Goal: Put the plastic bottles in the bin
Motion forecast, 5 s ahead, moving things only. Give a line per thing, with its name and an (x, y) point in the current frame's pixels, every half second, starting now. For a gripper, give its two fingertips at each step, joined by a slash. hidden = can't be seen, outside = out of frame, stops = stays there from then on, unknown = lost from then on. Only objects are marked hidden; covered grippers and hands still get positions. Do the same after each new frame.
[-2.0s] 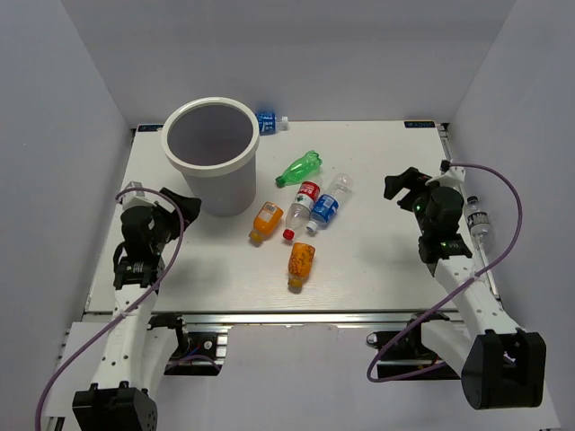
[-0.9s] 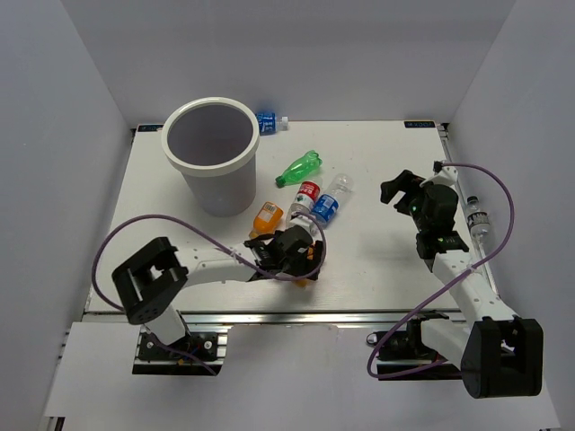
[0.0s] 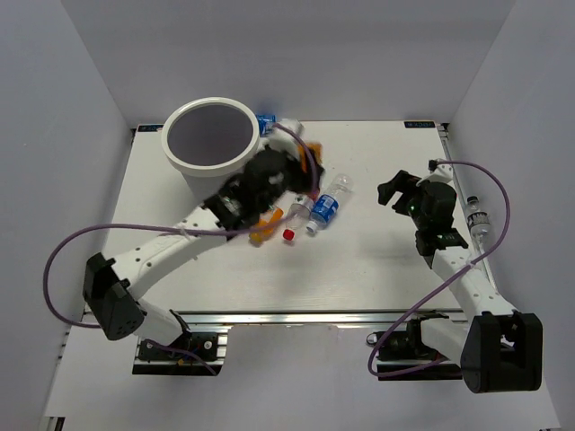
orange patterned bottle: (309, 162) (216, 126) (216, 161) (219, 163) hidden (217, 163) (215, 164) stops
orange bottle with white label: (266, 222) (266, 222) (266, 222) (266, 222) (266, 222) (266, 222) (266, 222) (266, 222) (266, 222) (268, 223) (273, 211)
clear bottle with blue label: (329, 203) (329, 203) (329, 203) (330, 206) (334, 207) (307, 133) (233, 95) (209, 154) hidden hidden hidden
robot's left gripper: (298, 163)/(321, 168) (193, 118)/(222, 109) (187, 104)/(219, 97) (198, 116)/(229, 112) (201, 129)/(231, 126) (184, 151)/(214, 145) (202, 185)/(227, 177) (223, 202)/(246, 197) (247, 222)/(273, 223) (253, 221)/(278, 223) (260, 212)/(280, 214)
robot's right gripper: (380, 186)/(404, 193) (355, 186)/(377, 192) (325, 187)/(348, 194) (320, 198)/(342, 208) (329, 198)/(343, 204) (297, 133)/(312, 128) (222, 97)/(236, 85) (220, 106)/(240, 87) (321, 159)/(340, 153) (347, 177)/(367, 176) (352, 177)/(372, 177)

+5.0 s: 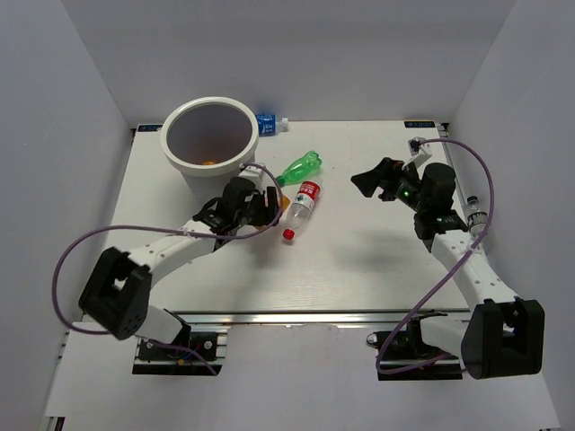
orange bottle with white label: (273, 210) (250, 117) (223, 158) (228, 156) (228, 156) (228, 156) (231, 158) stops
clear bottle with red label: (302, 207) (302, 207) (302, 207) (300, 206) (307, 209) (272, 130) (228, 141) (209, 163) stops
robot's left gripper: (260, 210)/(281, 212) (234, 128)/(261, 127) (194, 136)/(225, 128) (183, 140)/(214, 132) (185, 195)/(211, 184) (190, 203)/(216, 192) (195, 202)/(221, 192) (197, 200)/(224, 192) (214, 196)/(239, 191) (236, 204)/(260, 201) (243, 192)/(267, 190)
robot's right gripper: (353, 177)/(372, 177) (342, 183)/(362, 183) (309, 191)/(333, 192) (293, 195)/(315, 197) (296, 196)/(309, 198) (268, 123)/(280, 116) (210, 119)/(229, 105) (236, 85)/(259, 65) (422, 114)/(453, 115) (457, 192)/(485, 186) (465, 209)/(493, 203)

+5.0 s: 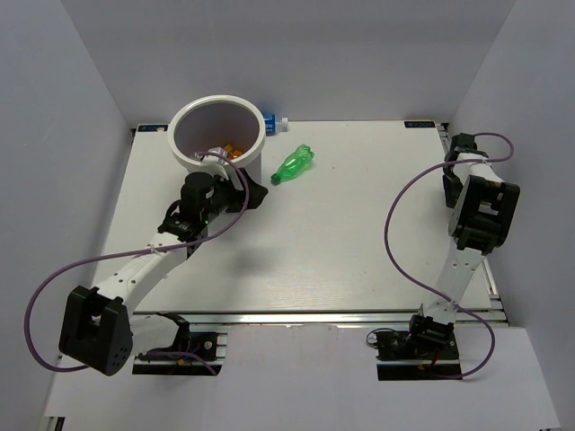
green bottle: (293, 164) (293, 164) (293, 164) (293, 164) (293, 164) (293, 164) (293, 164) (293, 164) (293, 164) (298, 166) (304, 164)
clear bottle with black cap: hidden hidden hidden (471, 184) (339, 113) (230, 107) (236, 152) stops
robot's left gripper: (243, 192)/(267, 190) (243, 191)/(267, 189) (242, 189)/(265, 187) (242, 187)/(265, 185) (235, 189)/(259, 187) (220, 202)/(245, 197) (243, 209)/(268, 209) (287, 184)/(315, 192) (292, 149)/(316, 159) (284, 162)/(306, 171) (299, 165)/(315, 171)
robot's right gripper: (465, 211)/(493, 205) (469, 223)/(496, 219) (475, 223)/(486, 222) (465, 180)/(480, 181) (332, 117)/(344, 110) (227, 115)/(236, 105) (249, 120)/(267, 100) (369, 142)/(393, 138) (387, 171)/(406, 175) stops

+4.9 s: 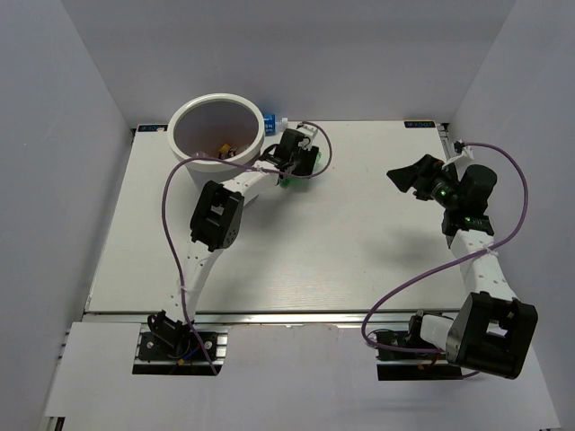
white bin: (218, 152) (218, 152) (218, 152) (218, 152) (218, 152) (218, 152) (218, 152) (218, 152) (218, 152) (218, 152) (201, 145)
orange bottle with white label: (230, 152) (230, 152) hidden (230, 152) (230, 152) (230, 152) (230, 152) (230, 152) (230, 152) (230, 152) (213, 144)
clear bottle with red label: (207, 161) (207, 161) hidden hidden (207, 161) (207, 161) (207, 161) (207, 161) (207, 161) (207, 161) (189, 154)
green bottle: (302, 167) (326, 135) (234, 124) (214, 146) (212, 146) (212, 146) (212, 146) (212, 146) (212, 146) (212, 146) (195, 140)
clear bottle with black cap: (235, 154) (235, 154) (235, 154) (235, 154) (235, 154) (235, 154) (235, 154) (235, 154) (235, 154) (235, 154) (219, 146)
robot's left gripper: (296, 164)/(312, 170) (320, 130)/(339, 139) (224, 118)/(249, 117) (201, 123)/(233, 118) (140, 122)/(170, 108) (115, 156)/(138, 135) (125, 162)/(146, 143) (145, 127)/(170, 111) (305, 125)/(335, 129) (307, 146)/(333, 142) (268, 135)/(286, 121)
robot's right gripper: (389, 171)/(406, 176) (391, 173)/(410, 178) (372, 175)/(391, 173) (336, 169)/(356, 156) (311, 146)/(328, 130) (281, 120)/(301, 106) (281, 112)/(301, 109) (298, 102)/(320, 98) (397, 127)/(421, 135) (413, 138)/(435, 147) (414, 139)/(436, 147)

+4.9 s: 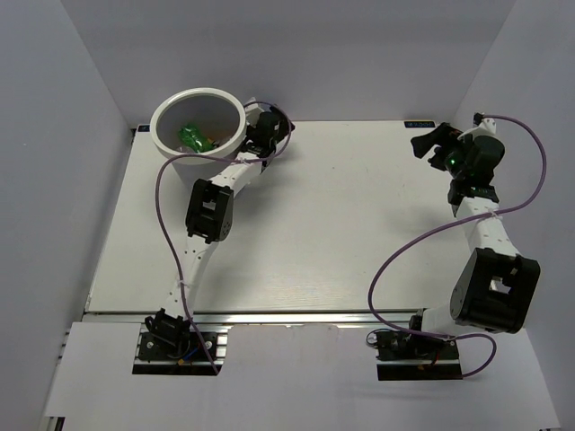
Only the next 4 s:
green bottle: (196, 140) (192, 139) (186, 138) (184, 138) (183, 138) (183, 138) (183, 138) (184, 136) (184, 134)
large clear bottle with blue label: (254, 123) (254, 120) (257, 116) (259, 115) (283, 107) (300, 61) (189, 79) (192, 117) (208, 135)
robot's left gripper: (270, 135)/(289, 121) (262, 137)/(274, 119) (257, 127)/(264, 109) (258, 126)/(262, 115) (272, 124)/(280, 115) (298, 72)/(313, 67) (159, 87)/(174, 75) (170, 120)/(194, 102) (104, 135)/(124, 109)
robot's right gripper: (414, 139)/(435, 148) (413, 139)/(435, 147) (413, 143)/(434, 152) (414, 144)/(435, 153) (414, 142)/(435, 150) (412, 135)/(435, 140) (389, 148)/(412, 152) (392, 154)/(416, 159) (392, 155)/(415, 161)

